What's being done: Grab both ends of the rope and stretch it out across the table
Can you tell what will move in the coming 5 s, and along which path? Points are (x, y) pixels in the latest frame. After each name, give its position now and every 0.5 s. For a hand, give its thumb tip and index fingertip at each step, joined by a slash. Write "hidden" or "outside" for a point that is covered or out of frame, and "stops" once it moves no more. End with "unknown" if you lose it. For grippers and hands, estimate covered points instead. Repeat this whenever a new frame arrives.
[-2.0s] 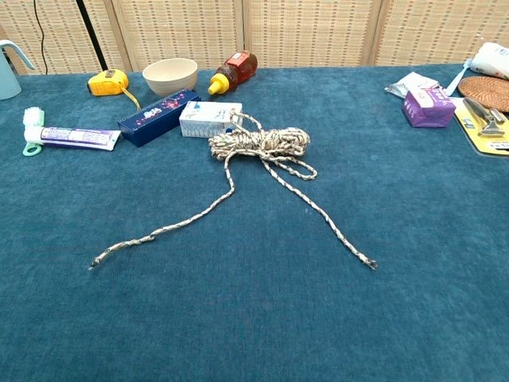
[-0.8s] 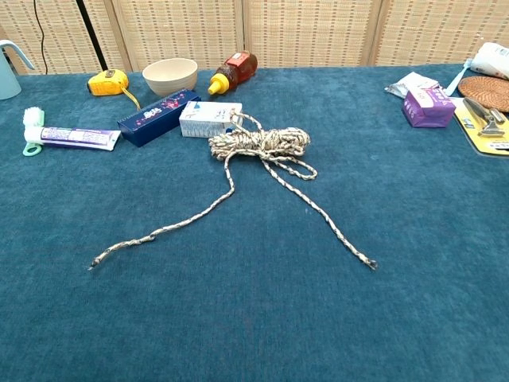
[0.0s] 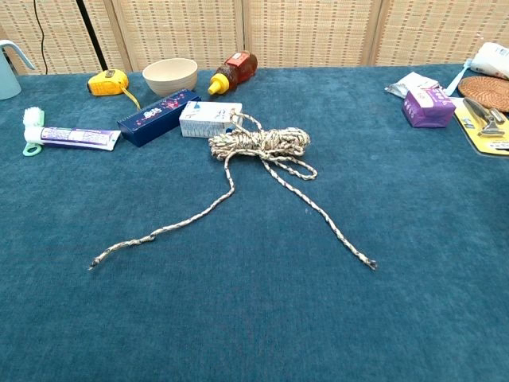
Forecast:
right robot hand: outside (446, 165)/(423, 112) (386, 206)/(358, 157) (349, 233)/(322, 187) (342, 250)/(315, 205) (348, 256)/(321, 212) (358, 248)/(333, 206) (376, 221)/(355, 182) (385, 208)/(368, 180) (383, 196)/(375, 186) (388, 202)/(379, 190)

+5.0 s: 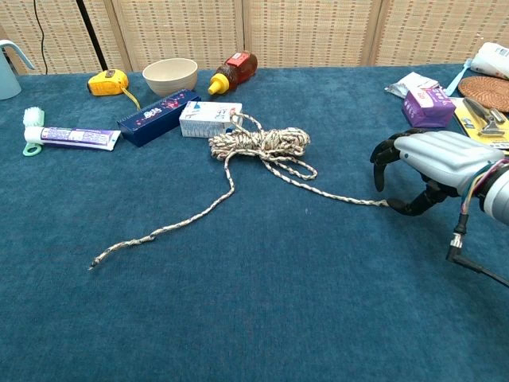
left robot hand: outside outside outside outside outside (0, 137)/(37, 92) (51, 209)/(106, 174) (69, 235)/(118, 212) (89, 255)/(123, 239) (98, 261)/(122, 247) (82, 251)/(107, 238)
right robot hand: (388, 202)/(379, 190) (389, 205)/(384, 197) (390, 205)/(387, 199) (391, 205)/(388, 198) (387, 200)/(385, 195) (385, 198)/(383, 193) (384, 201)/(383, 195) (382, 204)/(380, 199) stops

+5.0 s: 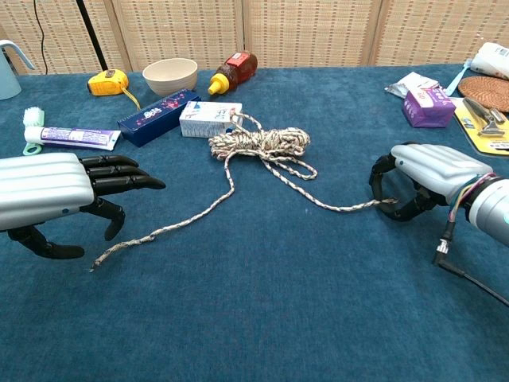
left robot hand: (82, 251)/(107, 238) (94, 261)/(113, 249) (98, 259)/(114, 250) (108, 258)/(122, 251) (117, 256)/(126, 254) (115, 253)/(125, 253) (110, 248)/(118, 248) (106, 248)/(120, 246) (104, 251)/(135, 241) (105, 246)/(116, 244) (103, 242)/(155, 218)

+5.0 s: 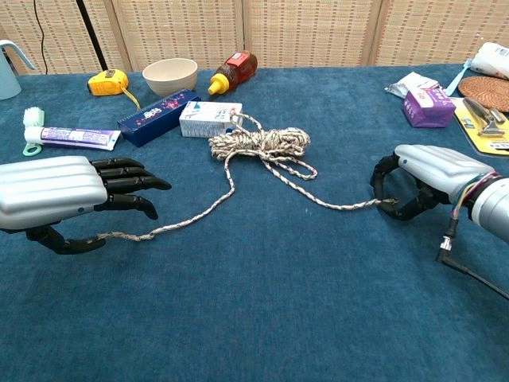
left robot hand: (103, 242)/(155, 218) (98, 244)/(128, 235) (98, 240)/(114, 236) (97, 236)/(110, 232) (91, 236)/(97, 233) (91, 231)/(94, 228) (65, 213)/(68, 208) (28, 187)/(30, 182) (0, 163)/(0, 158) outside outside
right robot hand: (380, 205)/(379, 199) (380, 205)/(379, 199) (380, 205)/(379, 199) (380, 205)/(379, 199) (380, 205)/(379, 199) (380, 205)/(379, 199) (384, 199)/(383, 193) (399, 179)/(398, 173) (435, 148)/(434, 142) (488, 123)/(487, 116) outside

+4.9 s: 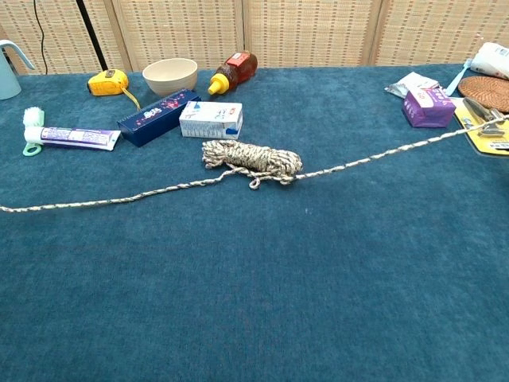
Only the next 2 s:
right robot hand: outside outside (479, 115)/(476, 108) (484, 131)/(461, 51) outside

